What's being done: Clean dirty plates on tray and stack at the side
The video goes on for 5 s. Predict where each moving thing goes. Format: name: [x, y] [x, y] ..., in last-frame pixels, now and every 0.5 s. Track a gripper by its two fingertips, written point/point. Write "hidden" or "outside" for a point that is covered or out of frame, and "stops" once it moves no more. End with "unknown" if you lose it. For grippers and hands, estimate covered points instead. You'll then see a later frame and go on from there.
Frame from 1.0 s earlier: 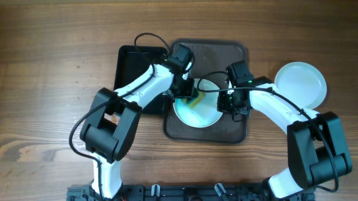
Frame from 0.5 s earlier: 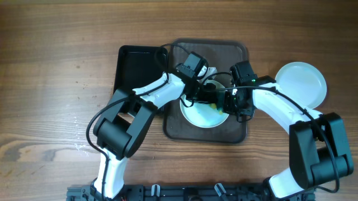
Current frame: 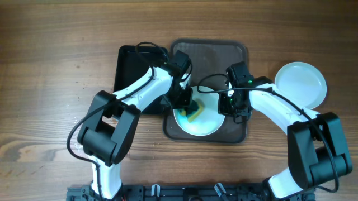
white plate: [200, 111] [201, 109] [200, 105] [202, 103] [201, 101] [201, 103] [194, 92] [169, 61] [148, 50] [174, 46] [241, 42]
green and yellow sponge: [191, 111] [202, 116] [196, 115] [209, 113] [207, 104] [177, 95] [140, 96] stops
robot's left gripper: [185, 108]/[185, 108] [209, 125]/[209, 125] [193, 109]/[193, 109] [187, 112]/[187, 112] [210, 110]/[210, 110] [156, 82]/[156, 82] [126, 97]/[150, 89] [81, 98]/[104, 79] stops
robot's right gripper: [224, 112]/[224, 112] [227, 112]/[227, 112] [225, 110]/[225, 110] [224, 111]/[224, 111] [225, 110]/[225, 110] [225, 111]/[225, 111] [227, 109]/[227, 109] [181, 45]/[181, 45] [164, 40]/[164, 40] [164, 39]/[165, 38] [255, 45]/[255, 45]

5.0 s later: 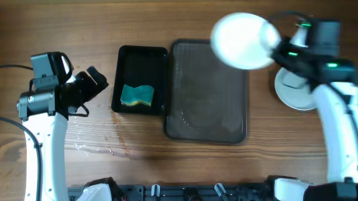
white plate: [245, 41] [299, 88] [301, 85] stops
large gray tray: [206, 90] [206, 90] [206, 90] [207, 89] [209, 84] stops
robot's left gripper: [81, 98]/[104, 79] [81, 98]/[104, 79] [81, 98]/[104, 79] [81, 98]/[104, 79] [81, 98]/[104, 79] [81, 98]/[104, 79] [81, 98]/[104, 79] [81, 98]/[104, 79] [91, 98]/[116, 83] [101, 101]/[129, 104] [109, 106]/[135, 109]
robot's right gripper: [270, 49]/[270, 49] [323, 90]/[330, 102] [270, 84]/[283, 88] [245, 113]/[250, 115] [247, 107]/[256, 109] [240, 113]/[261, 100] [244, 114]/[274, 100] [249, 106]/[275, 101] stops

